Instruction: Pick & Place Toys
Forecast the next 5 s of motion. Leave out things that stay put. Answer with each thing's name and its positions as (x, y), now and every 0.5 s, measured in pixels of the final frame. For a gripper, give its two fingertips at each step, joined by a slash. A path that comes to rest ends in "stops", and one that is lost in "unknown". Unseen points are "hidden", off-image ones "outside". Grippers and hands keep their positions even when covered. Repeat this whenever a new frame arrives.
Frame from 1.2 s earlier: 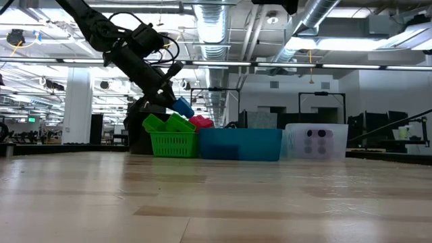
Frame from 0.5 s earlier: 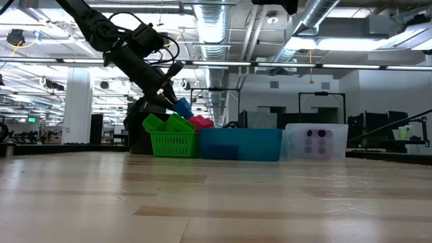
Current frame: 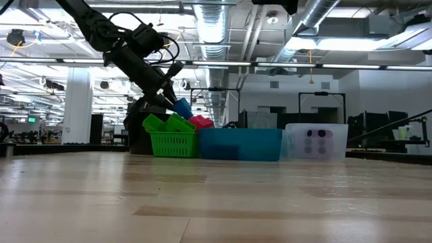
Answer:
robot's left gripper: (179, 111)/(181, 109) (181, 110)/(183, 108) (179, 113)/(186, 106) (177, 115)/(190, 103) (184, 89)/(189, 81) (138, 4)/(138, 4) (105, 7)/(105, 7) (97, 46)/(97, 45) (98, 51)/(98, 51) stops
robot's right gripper: outside/(252, 3) outside/(252, 3) outside/(252, 3) outside/(252, 3) outside outside (356, 3)/(351, 31) (370, 35)/(355, 66) (370, 54)/(356, 78) stops

